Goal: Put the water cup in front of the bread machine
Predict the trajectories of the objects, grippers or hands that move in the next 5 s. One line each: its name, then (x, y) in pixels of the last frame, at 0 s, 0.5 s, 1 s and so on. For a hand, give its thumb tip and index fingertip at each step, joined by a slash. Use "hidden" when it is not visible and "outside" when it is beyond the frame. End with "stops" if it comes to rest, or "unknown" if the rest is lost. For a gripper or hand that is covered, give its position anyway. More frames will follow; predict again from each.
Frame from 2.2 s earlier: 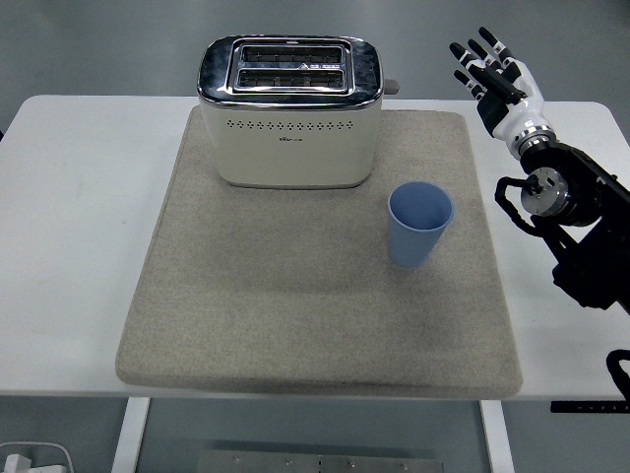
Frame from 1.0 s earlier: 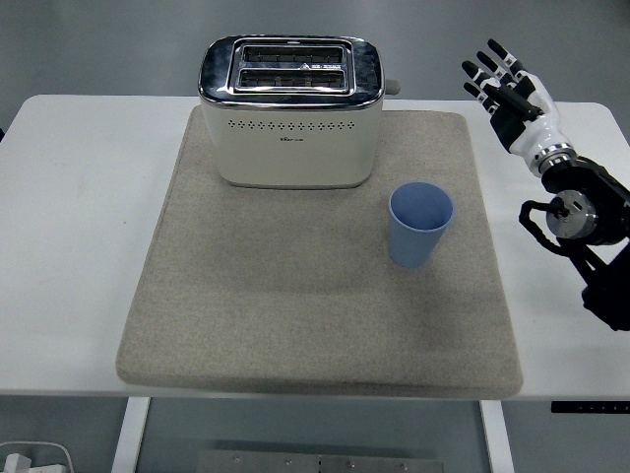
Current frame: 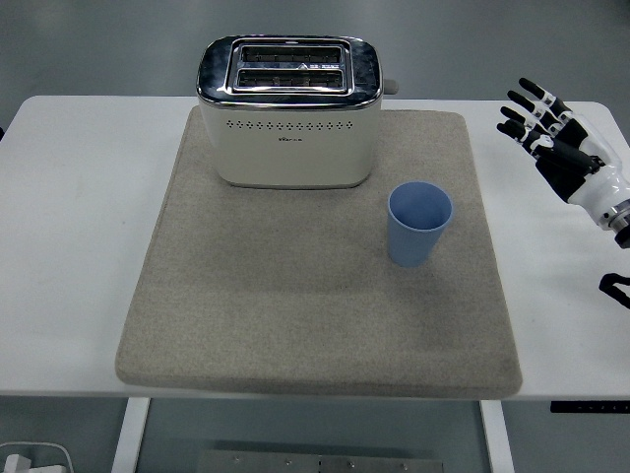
blue plastic cup: (418, 222) (418, 222) (418, 222) (418, 222) (418, 222) (418, 222) (416, 222) (415, 223) (413, 222) (409, 222) (404, 223)
black and white robot hand: (532, 149)/(522, 81) (476, 183)/(488, 122) (474, 210)/(483, 140) (468, 235)/(476, 161) (453, 245)/(458, 170) (444, 245)/(450, 171) (424, 249)/(427, 176) (413, 248)/(416, 176) (408, 245)/(411, 173) (399, 240)/(401, 174) (392, 235)/(392, 191)

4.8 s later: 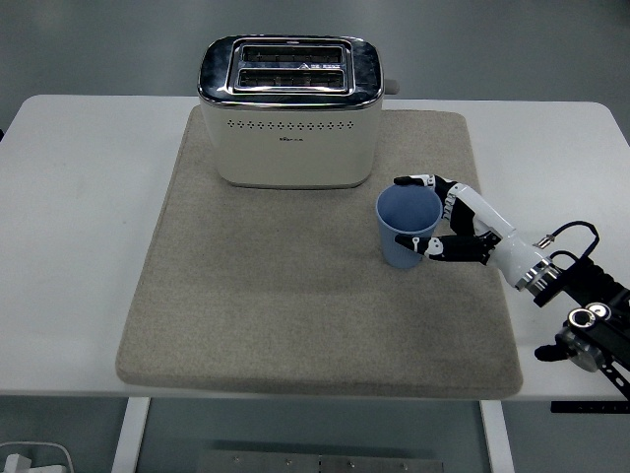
blue plastic cup: (408, 223) (391, 218) (347, 208) (286, 206) (255, 205) (266, 208) (269, 214) (271, 216) (274, 215) (279, 217) (282, 216)
black and white robot hand: (396, 238)/(395, 180) (379, 228)/(378, 188) (336, 220)/(333, 176) (274, 221)/(269, 173) (240, 218)/(235, 171) (250, 220)/(246, 174) (253, 225)/(251, 174) (256, 228)/(258, 163) (256, 228)/(260, 151) (255, 223)/(259, 144) (259, 212)/(263, 133)

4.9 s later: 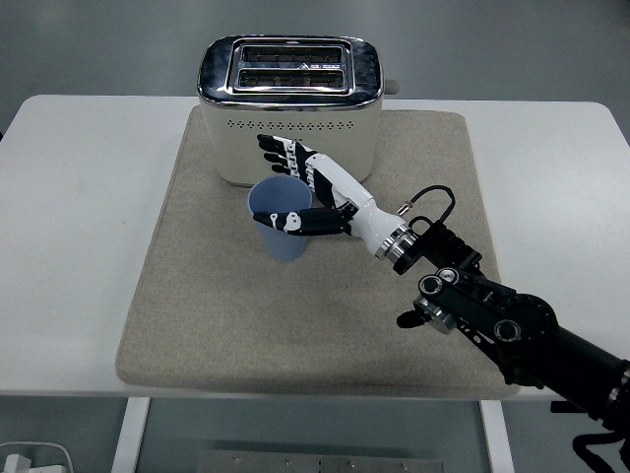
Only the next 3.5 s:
black and white robot hand: (254, 216)/(258, 137) (278, 197)/(283, 117) (348, 155)/(364, 84) (403, 114)/(426, 54) (417, 92)/(432, 64) (440, 85)/(430, 54) (444, 82)/(435, 55) (446, 81)/(438, 56)

